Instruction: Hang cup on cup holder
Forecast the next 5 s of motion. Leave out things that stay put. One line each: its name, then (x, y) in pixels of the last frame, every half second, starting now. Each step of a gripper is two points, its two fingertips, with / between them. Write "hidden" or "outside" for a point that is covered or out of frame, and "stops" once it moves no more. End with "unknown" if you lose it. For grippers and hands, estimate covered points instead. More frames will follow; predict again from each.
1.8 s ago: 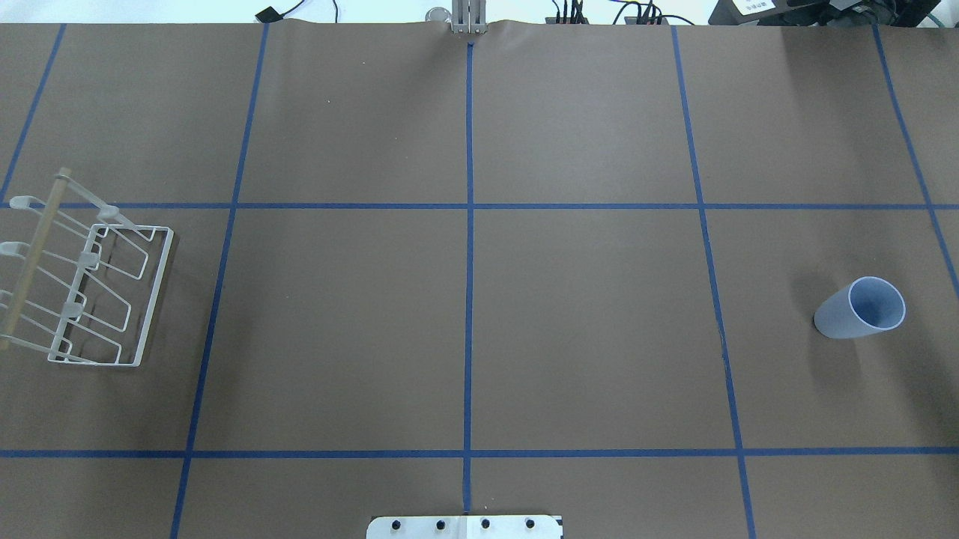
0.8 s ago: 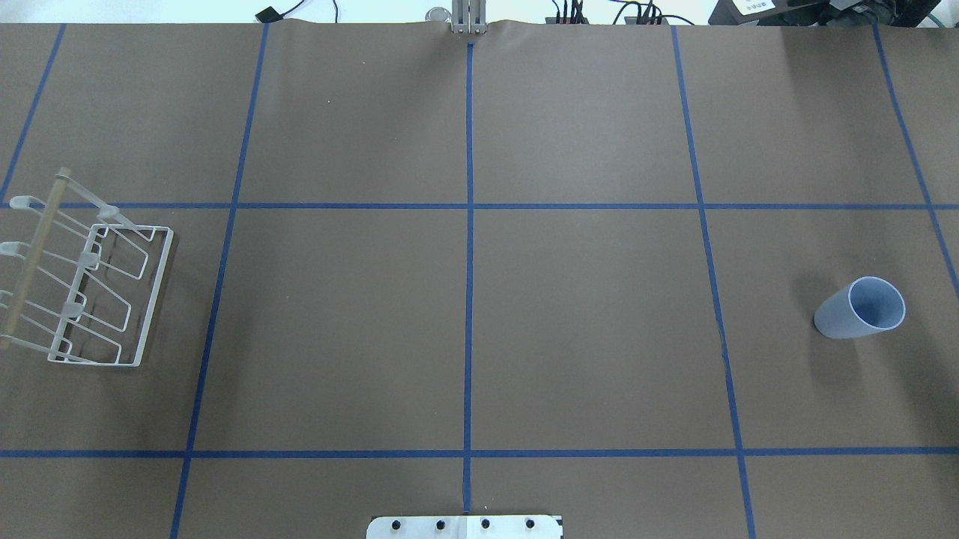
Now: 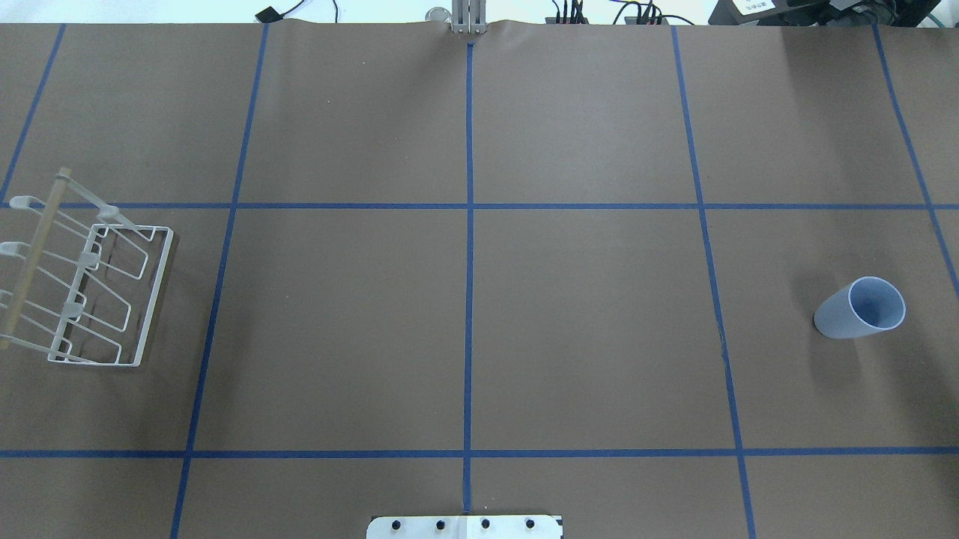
light blue cup: (860, 308) (860, 308) (860, 308) (860, 308) (855, 305) (829, 275) (784, 221) (740, 166) (674, 156) (612, 166) (559, 185)
robot's left gripper: outside outside outside outside outside outside outside outside (79, 137)/(112, 101) (184, 153)/(212, 106) (260, 177)/(282, 122)
robot's right gripper: outside (913, 273)/outside (890, 292)/(936, 275) (877, 302)/(921, 286) (883, 300)/(895, 296) (872, 283)/(874, 282) (835, 228)/(837, 228) (776, 174)/(778, 175) (711, 167)/(713, 169) (649, 188)/(651, 190) (604, 205)/(606, 207)

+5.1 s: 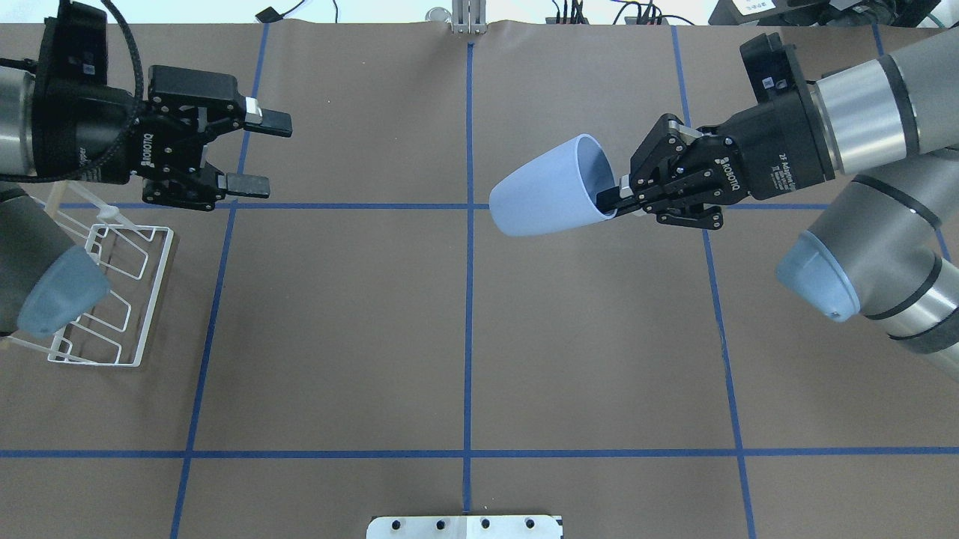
light blue cup: (553, 187) (514, 183) (484, 186) (465, 196) (450, 208) (438, 214) (420, 213) (408, 218) (401, 226) (397, 228) (379, 221)
robot's left gripper: (268, 182)/(287, 126) (297, 206)/(306, 142) (323, 212)/(319, 136) (344, 222)/(316, 132) (352, 224)/(315, 130) (360, 242)/(324, 150) (368, 253)/(335, 162) (374, 262)/(342, 173) (379, 256)/(355, 187) (376, 257)/(353, 192) (366, 259)/(343, 195)
robot's right gripper: (598, 207)/(600, 209) (563, 213)/(565, 217) (527, 226)/(528, 230) (503, 243)/(504, 248) (496, 262)/(496, 267) (491, 260)/(491, 265) (473, 259)/(474, 264) (462, 264)/(462, 269) (455, 271)/(456, 276) (457, 232)/(463, 301) (479, 189)/(483, 283)

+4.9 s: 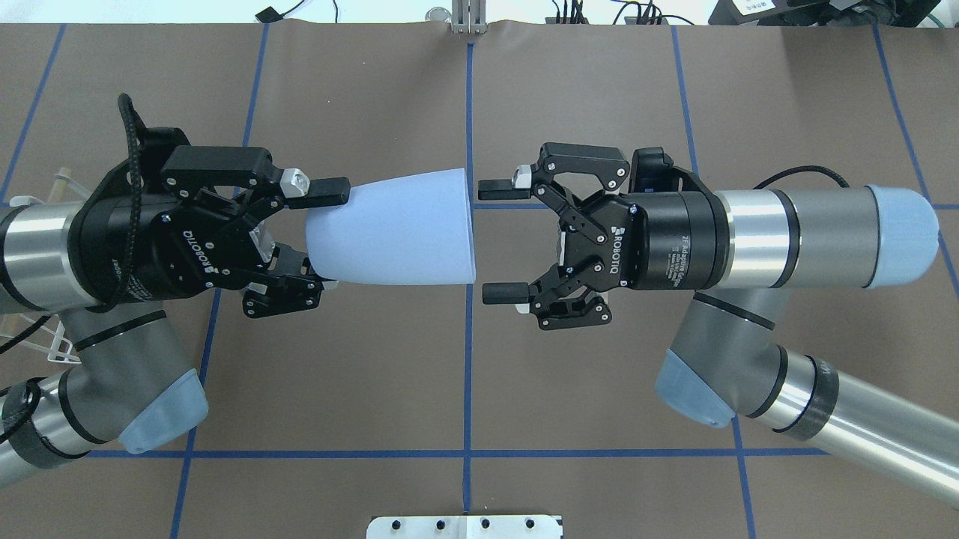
light blue cup: (394, 229) (298, 180) (202, 131) (113, 101) (67, 126) (51, 156) (44, 163) (37, 159) (31, 155) (44, 170) (61, 187)
robot's left gripper: (370, 258)/(347, 193) (307, 233)/(281, 170) (186, 137)/(172, 77) (72, 111)/(76, 70) (27, 116)/(49, 94) (8, 153)/(38, 143) (8, 157)/(42, 147) outside/(24, 137) outside/(22, 137) (6, 156)/(53, 157) (21, 168)/(68, 172)
robot's right gripper: (474, 197)/(479, 292) (557, 146)/(557, 227) (695, 131)/(698, 186) (821, 123)/(831, 153) (882, 146)/(908, 153) (890, 161)/(921, 162) (892, 169)/(925, 169) (906, 161)/(946, 159) (925, 167)/outside (947, 163)/outside (954, 165)/outside

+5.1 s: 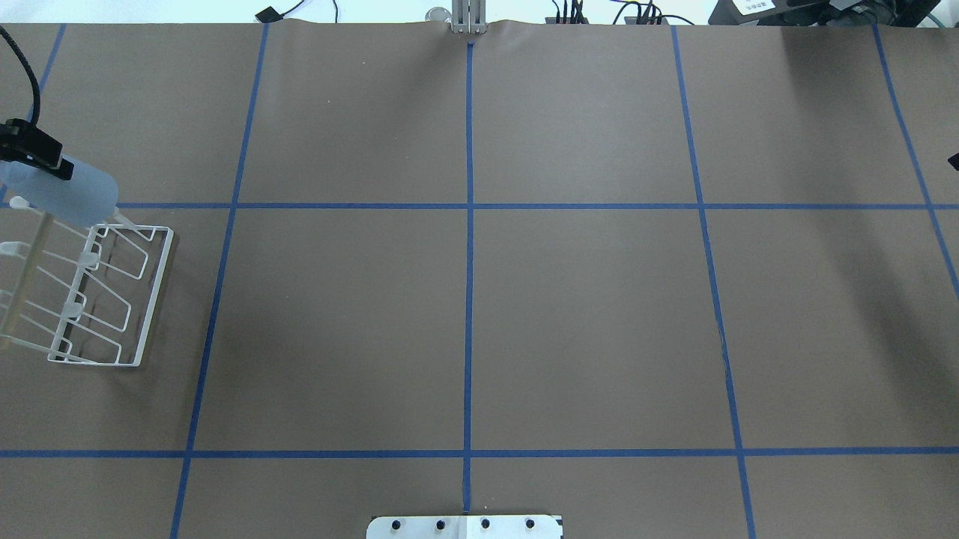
light blue cup: (63, 189) (76, 197) (91, 212) (105, 225) (118, 233) (127, 237) stops
robot's left gripper: (22, 169)/(70, 172) (38, 178)/(85, 182) (53, 190)/(99, 196) (72, 203)/(117, 210) (81, 208)/(125, 215) (80, 208)/(135, 217) (61, 177)/(123, 187) outside/(8, 145) outside outside outside
robot's right gripper: (955, 165)/outside (953, 165)/outside (952, 165)/outside (951, 164)/outside (949, 164)/outside (949, 163)/outside (949, 160)/outside outside outside outside outside

